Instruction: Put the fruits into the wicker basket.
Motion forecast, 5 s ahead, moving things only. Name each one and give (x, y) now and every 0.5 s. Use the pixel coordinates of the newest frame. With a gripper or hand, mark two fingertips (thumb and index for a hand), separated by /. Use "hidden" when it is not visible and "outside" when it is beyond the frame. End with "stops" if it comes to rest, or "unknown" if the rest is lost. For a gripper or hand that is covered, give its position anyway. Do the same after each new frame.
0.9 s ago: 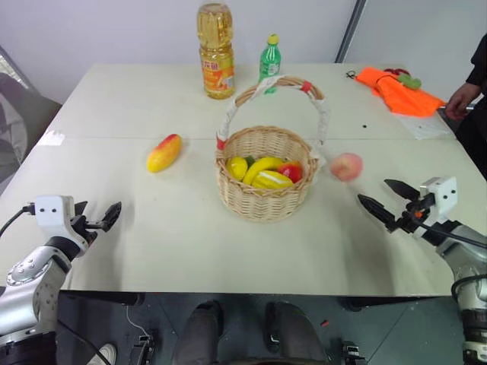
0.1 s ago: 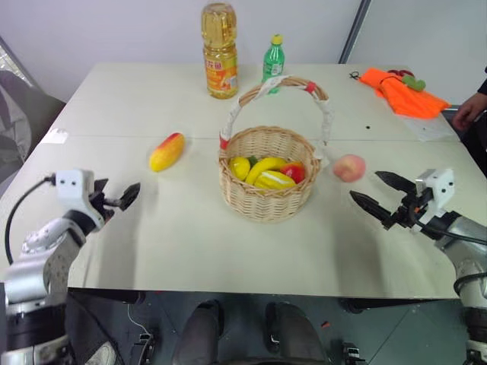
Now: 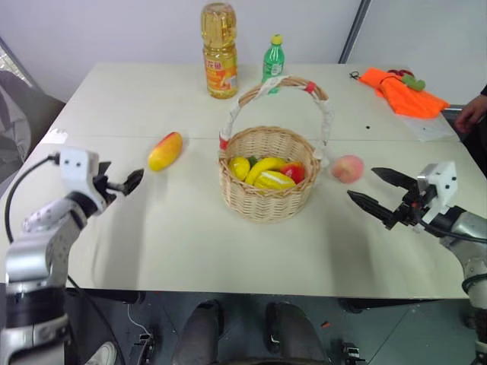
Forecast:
yellow-red mango: (165, 152) (165, 152) (166, 149) (164, 149) (262, 141) (256, 154) (258, 155) (260, 155) (261, 155) (260, 155) (309, 139)
pink peach: (347, 167) (347, 167) (347, 167) (347, 167) (347, 167) (343, 164) (352, 160) (287, 155) (282, 165) (282, 169) (338, 152)
wicker basket: (269, 158) (269, 158) (269, 158) (269, 158) (269, 158) (264, 156) (264, 156) (264, 156) (264, 156) (264, 156) (326, 136)
left gripper: (111, 161)/(144, 169) (157, 139)/(185, 150) (154, 147)/(177, 156) (154, 147)/(177, 165) (251, 137)/(269, 160) (241, 154)/(256, 187) (224, 162)/(240, 196) (198, 165)/(215, 194) (200, 165)/(217, 193) (209, 156)/(228, 183) (213, 158)/(232, 185)
right gripper: (371, 169)/(346, 191) (330, 163)/(314, 201) (314, 173)/(300, 211) (323, 167)/(307, 202) (342, 158)/(321, 185) (359, 154)/(331, 167) (362, 157)/(338, 165) (298, 144)/(273, 167) (294, 149)/(274, 181) (316, 132)/(292, 149) (383, 121)/(366, 119)
human hand: (466, 125)/(470, 130) (470, 129)/(469, 135) (469, 129)/(469, 136) (463, 127)/(464, 133) (462, 125)/(464, 131) (455, 122)/(457, 129) (455, 122)/(457, 129) (458, 123)/(459, 129) stops

